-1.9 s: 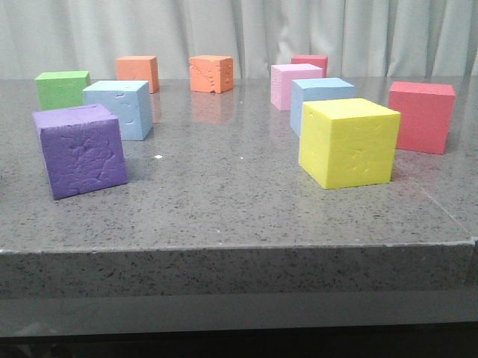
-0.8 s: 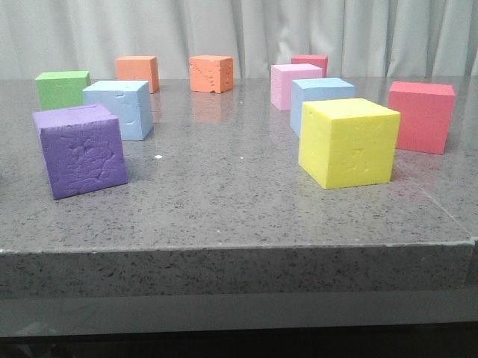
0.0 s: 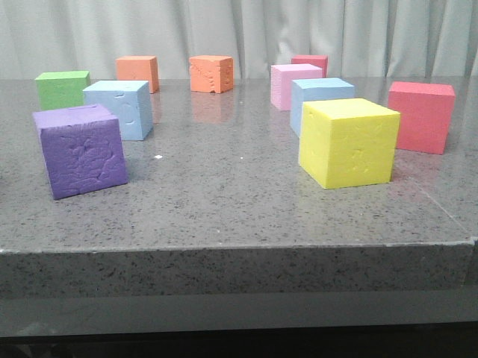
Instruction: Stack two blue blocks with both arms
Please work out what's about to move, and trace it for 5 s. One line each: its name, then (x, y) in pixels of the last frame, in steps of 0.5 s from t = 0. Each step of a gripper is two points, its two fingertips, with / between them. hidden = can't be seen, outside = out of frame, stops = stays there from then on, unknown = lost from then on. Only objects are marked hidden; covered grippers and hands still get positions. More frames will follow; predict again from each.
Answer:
robot's right gripper: outside outside outside outside outside outside outside outside outside (291, 30)/(343, 41) (285, 74)/(334, 82)

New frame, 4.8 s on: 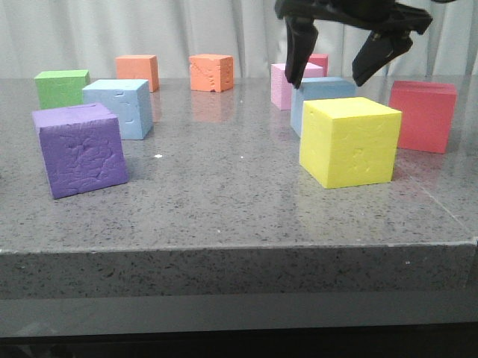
light blue block: (323, 109) (323, 100) (294, 88) (237, 85) (225, 117) stops
robot's right gripper: (287, 59)/(338, 68) (289, 82)/(328, 88) (261, 29)/(301, 38) (191, 53)/(238, 62) (183, 86)/(231, 95) (168, 17)/(231, 34) outside/(227, 10) outside outside outside outside

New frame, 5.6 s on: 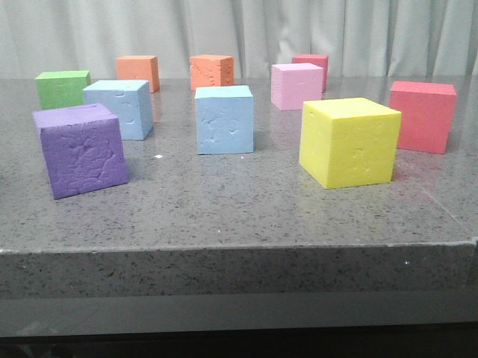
light blue block: (119, 110) (119, 110) (119, 110) (118, 109) (118, 107) (117, 107) (118, 109) (117, 108) (122, 78) (171, 35) (217, 49)
robot's left gripper: outside outside outside (106, 23)/(151, 26) (114, 48)/(158, 52) (114, 50)/(157, 54) (115, 51)/(151, 55) (119, 50)/(145, 52) (116, 14)/(142, 15) outside outside

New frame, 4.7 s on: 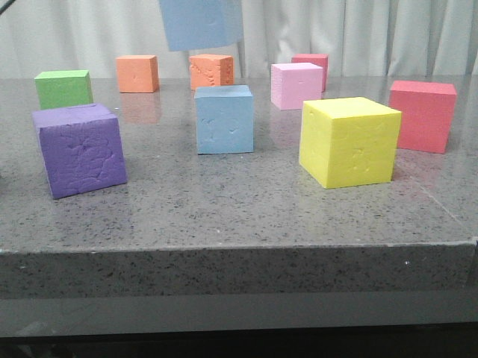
light blue block: (202, 19) (221, 60) (219, 61) (218, 57) (218, 60) stops

